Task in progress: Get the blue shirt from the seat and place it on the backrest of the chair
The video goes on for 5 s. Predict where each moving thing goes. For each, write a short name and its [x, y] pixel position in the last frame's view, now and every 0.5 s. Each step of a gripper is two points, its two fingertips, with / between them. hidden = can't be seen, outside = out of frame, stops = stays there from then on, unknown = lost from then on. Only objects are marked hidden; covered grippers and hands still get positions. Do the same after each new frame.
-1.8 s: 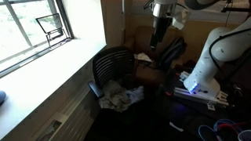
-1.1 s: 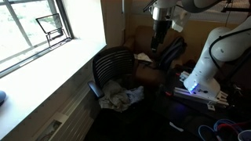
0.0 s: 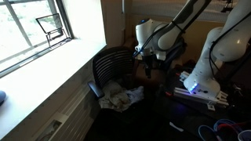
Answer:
gripper: [150, 69]/[149, 77] [148, 74]/[146, 82] [147, 76]/[147, 85] [147, 81]/[146, 88] [139, 81]/[133, 87] [138, 81]/[133, 88] [134, 87]/[130, 94] [134, 87]/[130, 94] [134, 88]/[131, 95] [134, 91]/[132, 94] [132, 92]/[132, 93]

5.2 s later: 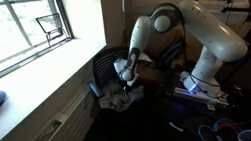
blue shirt: [133, 94] [131, 91] [130, 89] [128, 81] [125, 70] [122, 61] [120, 49] [117, 33] [118, 24] [120, 18] [122, 13]
gripper: [131, 92]/[130, 92] [125, 81]/[125, 81] [127, 78]/[126, 78] [125, 60]/[125, 60] [125, 51]/[125, 51] [120, 25]/[119, 25] [118, 10]/[118, 9] outside outside outside outside

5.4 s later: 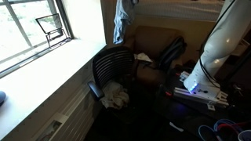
blue shirt: [124, 10] [109, 15] [99, 21] [97, 25] [97, 25] [101, 29] [108, 36] [114, 44] [113, 39] [112, 39] [109, 43]
gripper: outside outside outside outside outside outside outside [111, 7]/[111, 6] [113, 2]/[113, 1] [111, 1]/[111, 0] [103, 10]/[103, 10]

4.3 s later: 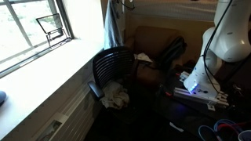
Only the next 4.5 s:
blue shirt: [112, 37] [110, 41] [104, 48] [103, 53] [102, 57] [102, 60] [103, 59] [105, 59] [106, 59] [105, 62]
gripper: outside [108, 6]/[108, 6] [101, 16]/[101, 15] [103, 24]/[103, 24] [109, 37]/[109, 37] [114, 43]/[113, 43] [124, 55]/[124, 55] [126, 58]/[126, 58] [130, 66]/[128, 66] [130, 64]/[125, 64]

